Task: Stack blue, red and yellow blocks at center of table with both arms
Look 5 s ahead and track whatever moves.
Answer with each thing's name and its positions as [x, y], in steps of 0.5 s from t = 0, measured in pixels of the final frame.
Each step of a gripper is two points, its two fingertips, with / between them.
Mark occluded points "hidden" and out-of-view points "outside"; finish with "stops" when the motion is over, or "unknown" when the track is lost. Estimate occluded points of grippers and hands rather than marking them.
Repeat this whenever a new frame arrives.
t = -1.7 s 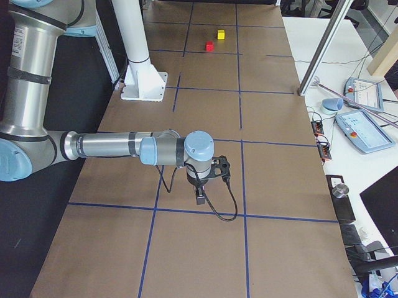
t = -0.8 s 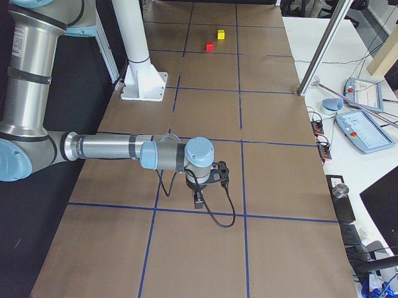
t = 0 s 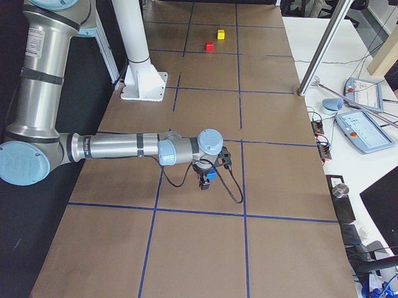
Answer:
blue block: [210, 173] [210, 173] [210, 173] [210, 173] [211, 163] [215, 131] [212, 86] stops
robot's right gripper: [196, 167]/[201, 185] [200, 160]/[205, 177] [207, 161]/[212, 177] [207, 165]/[211, 179] [209, 163]/[212, 172] [214, 126]/[216, 135] [214, 85]/[214, 92] [214, 76]/[213, 82] [215, 81]/[214, 87] [214, 84]/[213, 89] [214, 85]/[213, 90]

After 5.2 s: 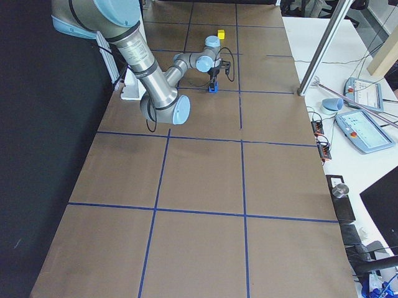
robot's left gripper: outside [218, 9]/[215, 12] [215, 25]/[214, 30] [210, 37]/[212, 42] [207, 41]/[209, 47] [207, 42]/[209, 47] [207, 47]/[208, 50] [209, 57]/[209, 62] [212, 70]/[212, 75] [214, 74]/[214, 79] [214, 77]/[214, 82]
robot's right gripper: [214, 83]/[213, 90] [216, 73]/[215, 83] [219, 73]/[218, 85] [219, 77]/[218, 89] [219, 78]/[218, 91] [220, 78]/[218, 91] [222, 77]/[220, 90] [228, 84]/[226, 97] [229, 100]/[228, 114] stops

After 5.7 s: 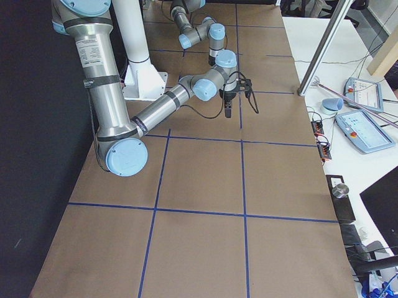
robot's left gripper: [213, 78]/[213, 83] [213, 77]/[213, 83] [212, 72]/[212, 81] [215, 54]/[214, 61] [221, 30]/[218, 38] [220, 20]/[218, 26] [219, 23]/[219, 29] [220, 23]/[221, 29] [220, 25]/[222, 31] stops

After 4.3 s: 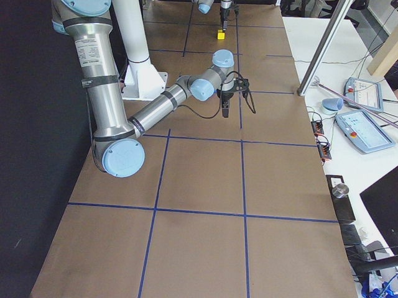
yellow block: [221, 34] [221, 34] [220, 37] [217, 45] [215, 53] [213, 59] hidden hidden hidden hidden hidden
robot's left gripper: [221, 26]/[222, 31] [221, 27]/[222, 32] [219, 29]/[220, 35] [220, 32]/[220, 36] [221, 41]/[221, 44] [211, 62]/[211, 66] [214, 70]/[213, 75] [214, 70]/[214, 75] [214, 70]/[214, 75] [214, 70]/[214, 75] [214, 66]/[214, 74]

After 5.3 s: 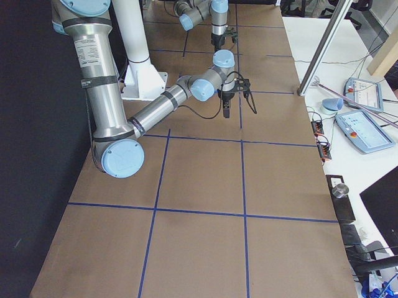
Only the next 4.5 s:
robot's left gripper: [217, 59]/[217, 66] [219, 39]/[217, 45] [226, 17]/[222, 23] outside/[225, 3] outside outside outside stops
robot's right gripper: [228, 103]/[227, 117] [231, 113]/[232, 129] [224, 138]/[227, 156] [210, 160]/[212, 180] [203, 173]/[205, 193] [197, 180]/[200, 201] stops

